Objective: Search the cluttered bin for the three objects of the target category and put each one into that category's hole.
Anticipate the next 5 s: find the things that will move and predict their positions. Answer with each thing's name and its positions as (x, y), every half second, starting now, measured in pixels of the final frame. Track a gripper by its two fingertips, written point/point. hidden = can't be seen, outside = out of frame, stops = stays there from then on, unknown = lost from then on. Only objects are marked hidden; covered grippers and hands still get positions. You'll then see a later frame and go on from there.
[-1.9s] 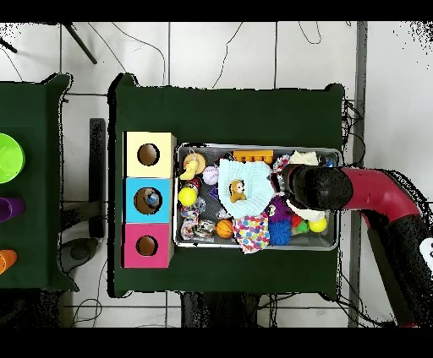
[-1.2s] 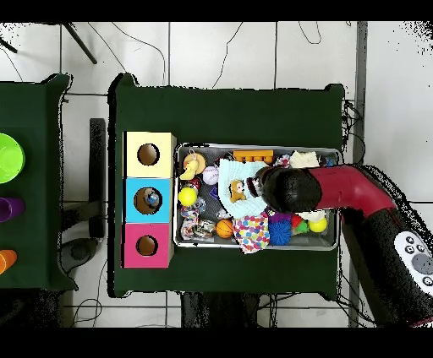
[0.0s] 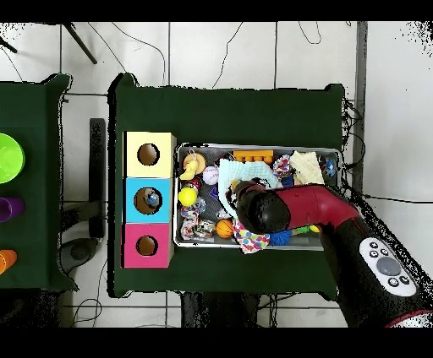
gripper: (236, 189)/(247, 183) (234, 193)/(246, 187) (225, 193)/(237, 186) (217, 192)/(229, 185) (219, 193)/(230, 186) (217, 197)/(228, 191) (204, 210)/(215, 204) (197, 218)/(208, 211) (195, 219)/(206, 213) stops

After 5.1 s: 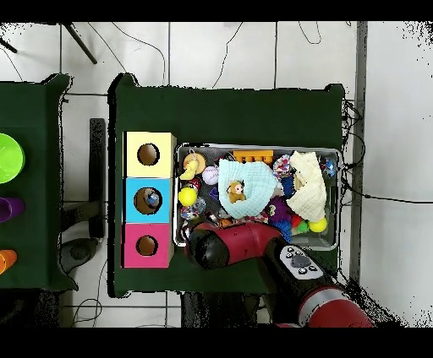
gripper: (193, 222)/(204, 215) (193, 218)/(204, 212) (191, 216)/(202, 210) (191, 215)/(202, 209) (191, 212)/(202, 206) (192, 211)/(203, 205) (193, 207)/(204, 202) (193, 205)/(204, 199) (193, 204)/(204, 198) (193, 204)/(204, 198) (197, 201)/(201, 199)

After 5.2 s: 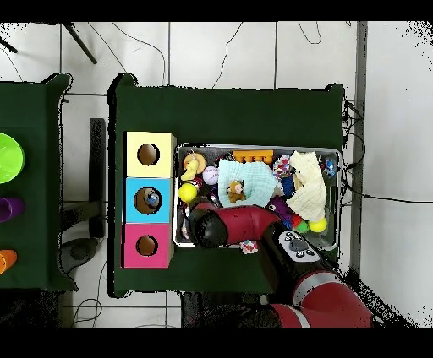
gripper: (197, 199)/(200, 197) (199, 198)/(199, 198) (201, 195)/(201, 195) (202, 194)/(202, 194) (202, 194)/(202, 194) (205, 191)/(205, 191) (207, 189)/(207, 189) (210, 187)/(210, 187) (212, 185)/(212, 185) stops

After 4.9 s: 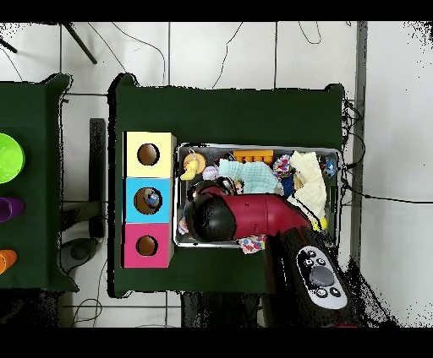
crumpled blue and white paper ball: hidden hidden hidden hidden hidden hidden (189, 195) (183, 195) (178, 195) (174, 195) (166, 194)
gripper: (212, 182)/(212, 182) (207, 182)/(207, 182) (203, 181)/(203, 181) (200, 181)/(200, 181) (197, 183)/(197, 183) (191, 185)/(191, 185) (184, 187)/(184, 187) (178, 190)/(178, 190) (174, 193)/(174, 193) (167, 194)/(167, 194) (159, 193)/(159, 193)

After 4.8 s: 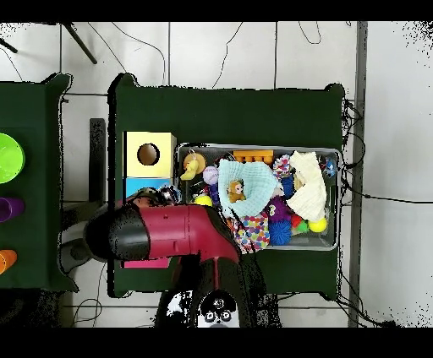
crumpled blue and white paper ball: (168, 195) (163, 194) (161, 193) (164, 193) (164, 193) (163, 194) (162, 196) (161, 197) (161, 198) (160, 199) (158, 199)
gripper: (162, 194)/(162, 194) (155, 192)/(155, 192) (156, 193)/(156, 193) (159, 193)/(159, 193) (159, 191)/(159, 191) (160, 194)/(160, 194) (159, 195)/(159, 195) (157, 196)/(157, 196) (157, 197)/(157, 197) (156, 198)/(156, 198) (154, 199)/(154, 199)

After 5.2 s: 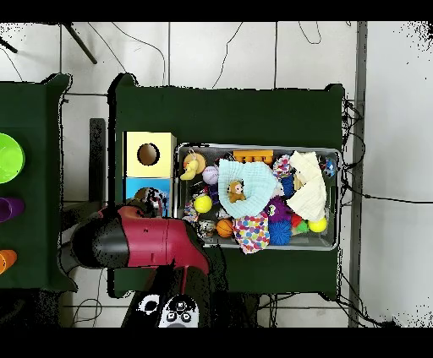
gripper: (154, 199)/(154, 199) (152, 199)/(152, 199) (148, 200)/(148, 200) (147, 201)/(147, 201) (148, 202)/(148, 202) (148, 201)/(148, 201) (148, 202)/(148, 202) (146, 202)/(146, 202) stops

